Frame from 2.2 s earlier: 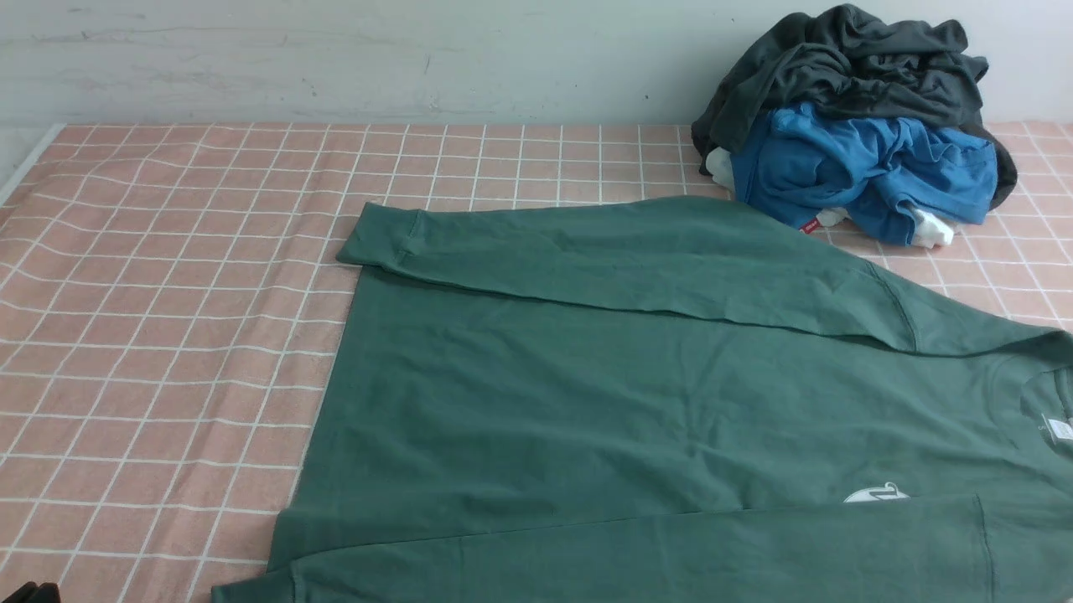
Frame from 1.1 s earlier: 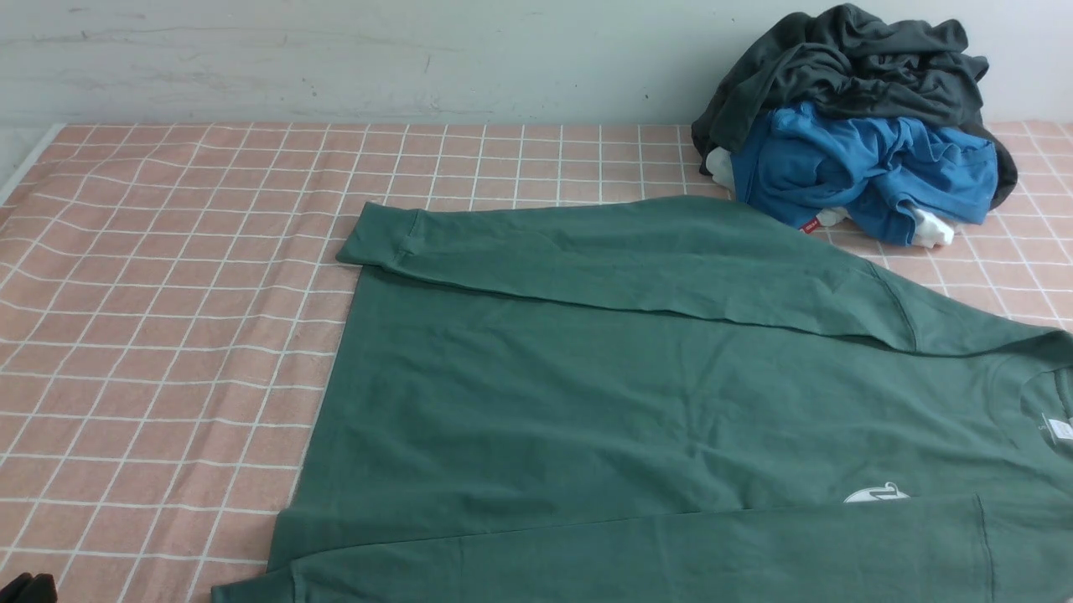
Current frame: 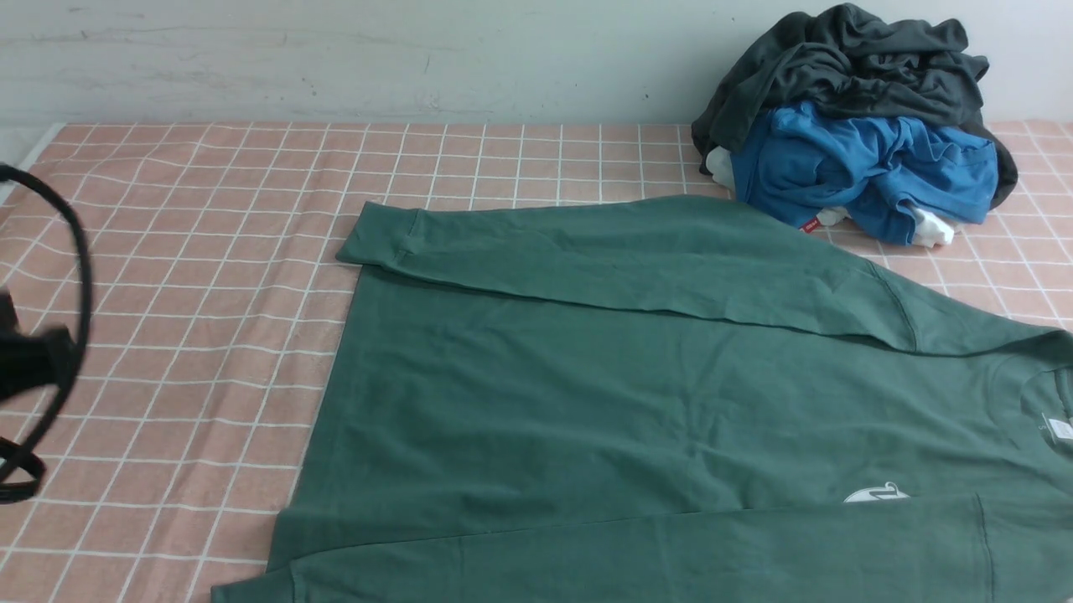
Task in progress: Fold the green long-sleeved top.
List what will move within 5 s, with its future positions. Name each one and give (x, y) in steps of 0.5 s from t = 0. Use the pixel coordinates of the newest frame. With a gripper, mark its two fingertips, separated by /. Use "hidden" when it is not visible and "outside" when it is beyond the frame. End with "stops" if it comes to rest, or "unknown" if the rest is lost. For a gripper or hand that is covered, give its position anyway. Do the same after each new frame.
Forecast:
robot's left gripper: (2, 311)/(2, 311) (199, 592)/(220, 590) (227, 601)/(234, 601) (218, 312)/(220, 312) (291, 270)/(321, 272) (334, 245)/(362, 245) (358, 233)/(359, 234) (250, 350)/(253, 351) (216, 476)/(260, 495) outside outside
robot's right gripper: outside (950, 533)/(950, 533) (933, 524)/(933, 524) (932, 520)/(932, 520) (931, 518)/(931, 518) (932, 511)/(932, 511) (933, 510)/(933, 510) (934, 516)/(934, 516) (934, 527)/(934, 527) (915, 545)/(915, 545) (925, 530)/(926, 529)

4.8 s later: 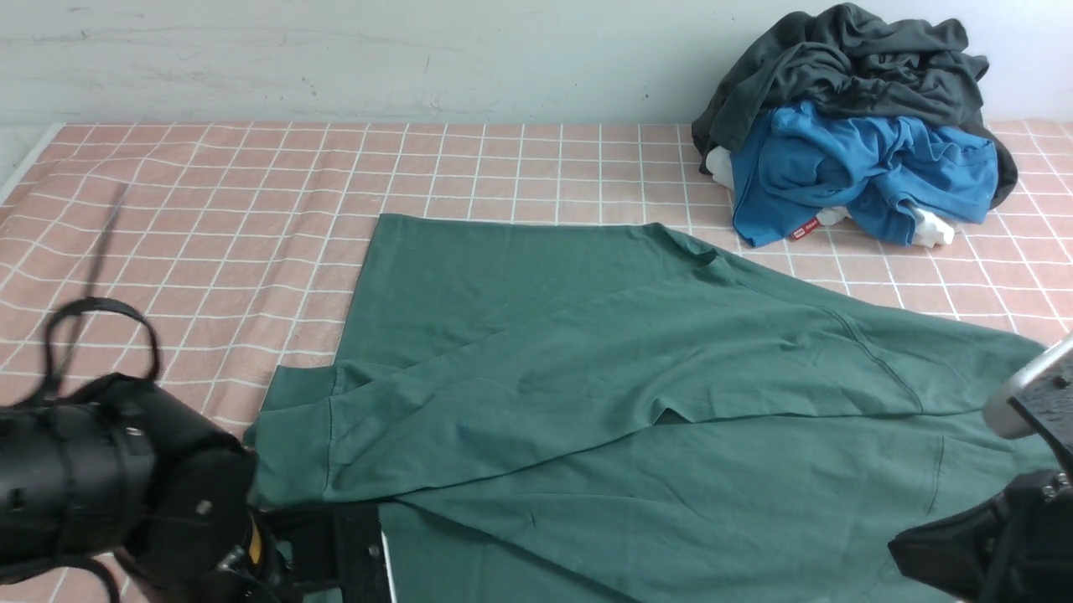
green long-sleeved top: (657, 434) (650, 447) (650, 447) (632, 395) (614, 343) (627, 334) (637, 325) (634, 318) (634, 317) (643, 317) (676, 310)
robot's left gripper: outside outside outside (211, 593)/(213, 595) (304, 244)/(306, 245) (322, 197)/(344, 201) (324, 88)/(353, 95) (272, 13)/(272, 13) (121, 558)/(121, 558) (148, 526)/(148, 526) (162, 540)/(162, 540)
robot's right gripper: (906, 554)/(906, 554) (1000, 587)/(1011, 546) (1008, 581)/(1002, 548) (1038, 462)/(1039, 460) (923, 256)/(924, 255) (896, 236)/(925, 226) (688, 278)/(690, 276) (688, 161)/(694, 159) (993, 279)/(1051, 281) (1016, 355)/(1069, 367) outside

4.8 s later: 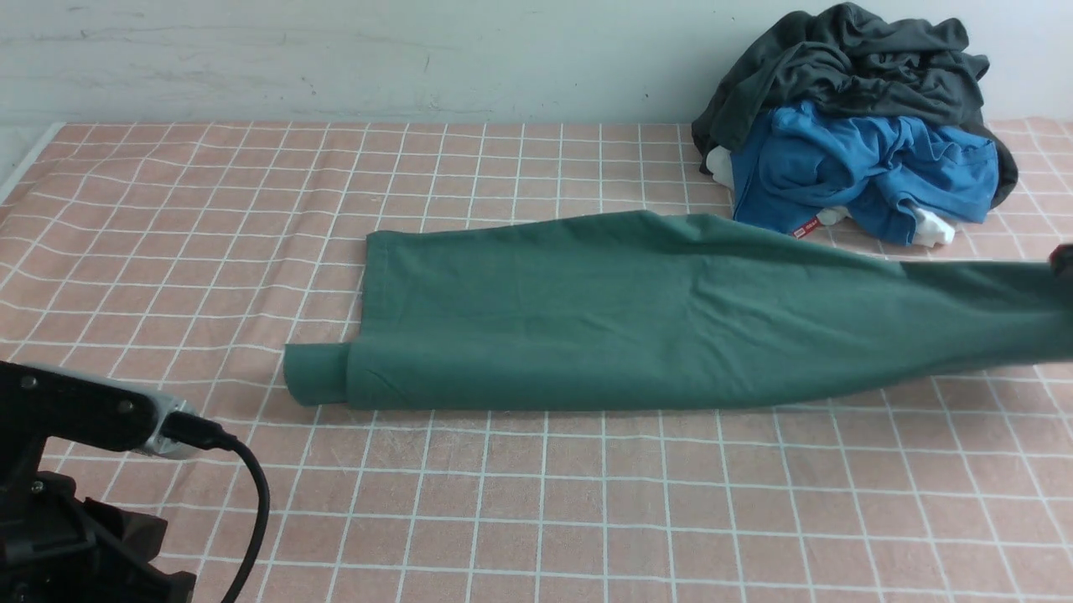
green long-sleeved top: (657, 318) (704, 298) (677, 313) (651, 329) stops
robot's left gripper: (149, 534)/(149, 534) (173, 541)/(173, 541) (132, 536)/(132, 536) (53, 554)/(53, 554) (46, 543)/(46, 543) (33, 542)/(33, 542) (33, 541)/(33, 541) (33, 542)/(33, 542) (37, 552)/(37, 552) (39, 559)/(39, 559) (38, 571)/(38, 571)
robot's right gripper: outside (847, 100)/(855, 99) (492, 270)/(529, 258) (557, 309)/(575, 301) (460, 352)/(460, 352) (707, 63)/(707, 63) (853, 367)/(853, 367) (902, 522)/(902, 521) outside outside outside

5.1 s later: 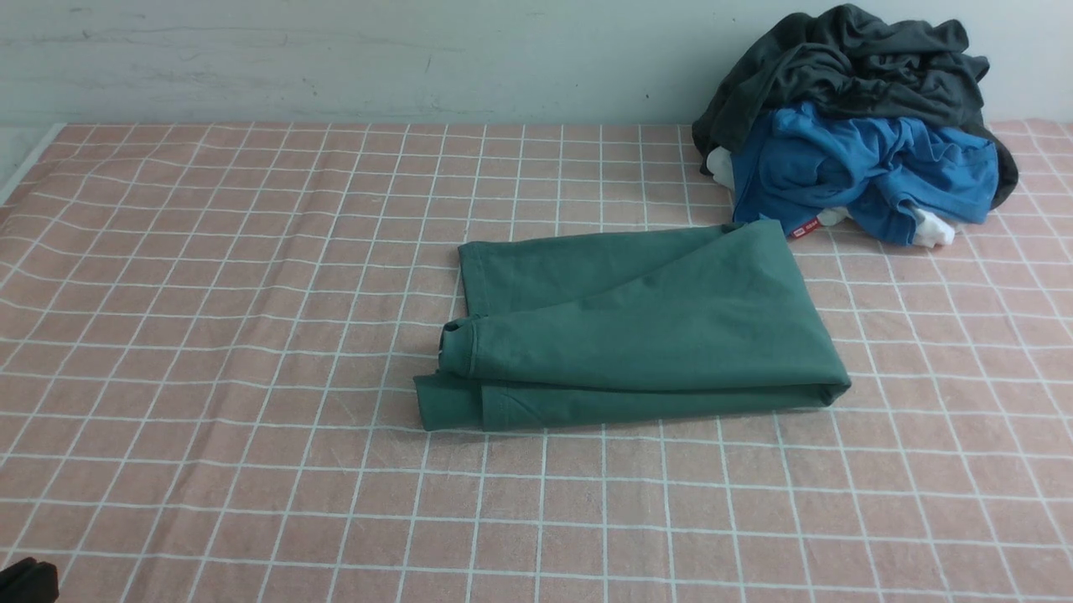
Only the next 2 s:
robot's left gripper: (35, 586)/(35, 586) (44, 568)/(44, 568) outside stops

